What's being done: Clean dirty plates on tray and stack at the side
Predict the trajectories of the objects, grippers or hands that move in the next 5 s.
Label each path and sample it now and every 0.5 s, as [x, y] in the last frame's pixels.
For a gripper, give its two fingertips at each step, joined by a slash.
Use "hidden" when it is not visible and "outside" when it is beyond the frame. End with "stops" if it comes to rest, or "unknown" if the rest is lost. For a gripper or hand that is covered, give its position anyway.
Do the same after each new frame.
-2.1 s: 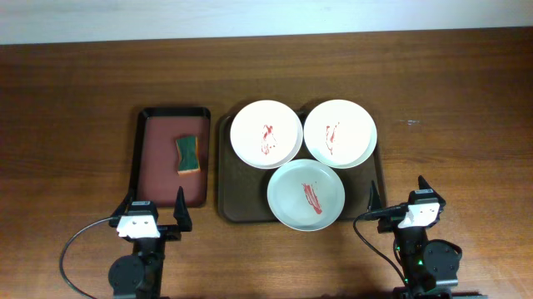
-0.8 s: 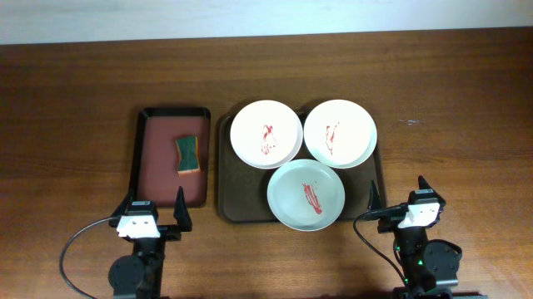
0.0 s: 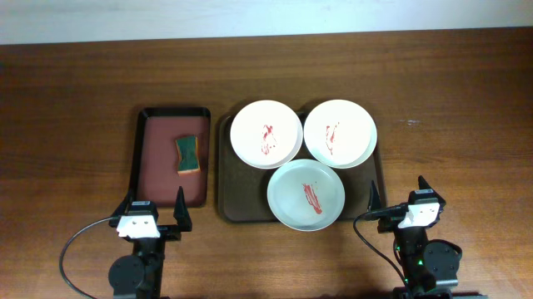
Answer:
pale blue plate: [306, 195] [306, 195] [306, 195] [306, 195] [306, 195] [306, 195] [306, 195] [305, 195] [296, 193] [288, 191] [293, 188]
robot's left gripper: [133, 191]/[178, 189] [133, 191]/[178, 189] [130, 187]/[176, 186] [131, 192]/[177, 190] [137, 173]/[181, 171] [165, 155]/[173, 155] [205, 193]/[205, 193] [201, 213]/[204, 213] [180, 167]/[190, 165] [176, 165]/[189, 163] [179, 162]/[194, 159]
robot's right gripper: [373, 182]/[418, 178] [373, 182]/[418, 178] [379, 179]/[425, 177] [374, 186]/[418, 184] [360, 176]/[401, 171] [347, 174]/[383, 166] [347, 173]/[383, 166] [347, 173]/[383, 166] [344, 189]/[361, 188] [326, 195]/[326, 195] [328, 198]/[328, 198]

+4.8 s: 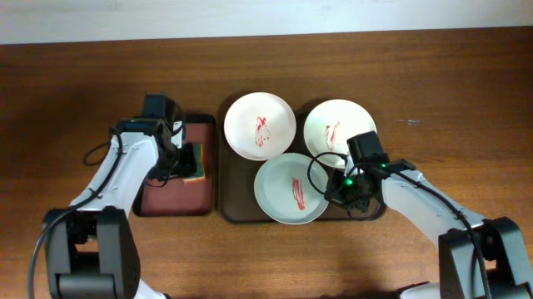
green and orange sponge: [193, 162] [194, 163] [192, 177] [187, 125] [180, 105] [180, 106] [188, 136] [217, 164] [307, 187] [303, 191] [298, 190]
robot's left gripper: [177, 172]/[191, 170] [193, 162]/[197, 162] [191, 175]/[191, 175] [183, 129]/[183, 129] [176, 108]/[176, 108] [176, 108]/[176, 108] [182, 131]/[182, 131] [215, 150]/[215, 150] [307, 186]/[307, 186] [307, 192]/[307, 192] [287, 184]/[287, 184]

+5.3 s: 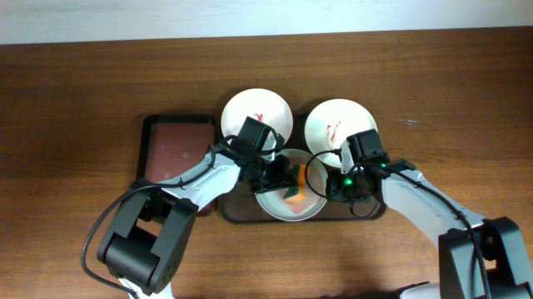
green and orange sponge: [295, 184] [300, 202] [302, 190] [295, 187] [249, 173] [199, 165] [191, 174] stops
pale blue plate: [291, 185] [291, 185] [291, 185] [291, 185] [291, 185] [296, 183] [306, 175] [313, 164] [317, 155] [318, 148] [357, 144]
robot's left gripper: [291, 184]/[291, 184] [298, 201]/[298, 201] [295, 187]/[295, 187] [308, 198]/[308, 198] [256, 174]/[256, 174] [184, 160]/[184, 160] [177, 168]/[199, 168] [179, 169]/[202, 169] [182, 176]/[200, 176] [191, 187]/[192, 187] [179, 187]/[202, 187]
robot's right gripper: [328, 192]/[328, 192] [328, 192]/[328, 192] [328, 192]/[328, 192] [328, 192]/[328, 192] [327, 192]/[330, 193] [327, 194]/[327, 194] [356, 171]/[356, 171] [352, 151]/[352, 151] [353, 146]/[353, 146] [354, 141]/[354, 141] [365, 136]/[365, 136]

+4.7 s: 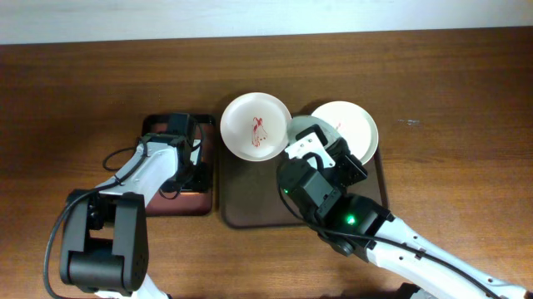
green and orange sponge: [192, 175] [192, 175] [192, 175] [192, 175] [192, 175] [193, 172] [193, 169] [192, 160] [182, 126] [170, 110] [188, 172]
pale blue plate: [317, 145] [384, 144] [423, 148] [421, 154] stops
pinkish white plate: [257, 127] [257, 127] [257, 127] [257, 127] [257, 127] [268, 164] [274, 189] stops
robot's left gripper: [180, 187]/[202, 187] [179, 187]/[203, 187] [180, 187]/[203, 187] [179, 186]/[203, 187] [180, 187]/[203, 187] [180, 187]/[202, 187] [182, 161]/[205, 161] [193, 168]/[193, 168] [179, 130]/[179, 130] [168, 115]/[168, 115] [188, 170]/[188, 170]
robot's right gripper: [343, 141]/[343, 141] [405, 135]/[405, 135] [450, 159]/[459, 169] [307, 139]/[341, 127] [275, 117]/[293, 111] [307, 165]/[307, 165] [307, 184]/[308, 184] stops

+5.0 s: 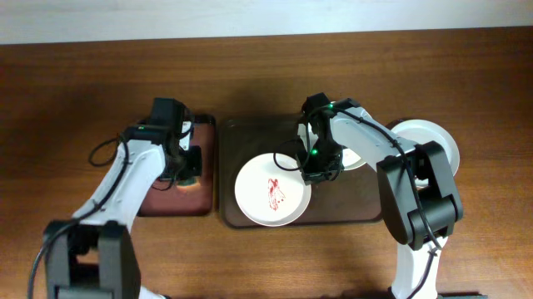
green and orange sponge: [188, 172] [198, 161] [217, 157] [267, 175] [285, 199] [268, 186] [223, 167] [196, 165] [191, 169] [192, 171] [194, 173]
pinkish white plate: [273, 189] [273, 189] [273, 189] [272, 189] [272, 189] [271, 186] [270, 186] [271, 187] [271, 187] [273, 174] [277, 152]
robot's left gripper: [188, 170]/[188, 170] [207, 198]/[207, 198] [224, 150]/[224, 150] [274, 175]/[274, 175] [286, 206]/[286, 206] [265, 178]/[265, 178] [239, 168]/[239, 168] [188, 161]/[188, 161] [195, 153]/[195, 153] [193, 179]/[193, 179] [181, 179]/[206, 181]
robot's right gripper: [307, 183]/[307, 183] [307, 183]/[307, 183] [307, 183]/[307, 183] [306, 182]/[306, 182] [306, 181]/[306, 181] [304, 181]/[304, 180] [305, 183]/[305, 183] [305, 182]/[305, 182] [305, 182]/[305, 182] [305, 182]/[305, 182] [331, 143]/[331, 143]

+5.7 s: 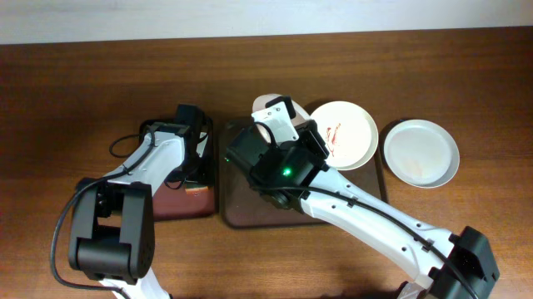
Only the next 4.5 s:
green and orange sponge: [197, 175] [197, 175] [197, 175] [197, 175] [197, 175] [197, 175] [197, 175] [195, 175] [178, 145] [166, 122]
pinkish white plate: [283, 122] [349, 130] [414, 137] [424, 147] [423, 149] stops
greenish white plate: [341, 135] [341, 135] [341, 135] [333, 141] [318, 149] [304, 158] [288, 168] stops
robot's left gripper: [181, 178]/[207, 180] [181, 177]/[207, 180] [181, 177]/[208, 180] [181, 177]/[208, 180] [181, 177]/[207, 180] [181, 178]/[208, 180] [184, 175]/[203, 174] [195, 173]/[195, 173] [167, 136]/[167, 136] [158, 120]/[158, 120]
robot's right gripper: [314, 123]/[314, 123] [346, 121]/[346, 121] [467, 150]/[467, 150] [406, 144]/[424, 156] [368, 153]/[375, 156] [338, 164]/[338, 164] [320, 173]/[320, 173] stops

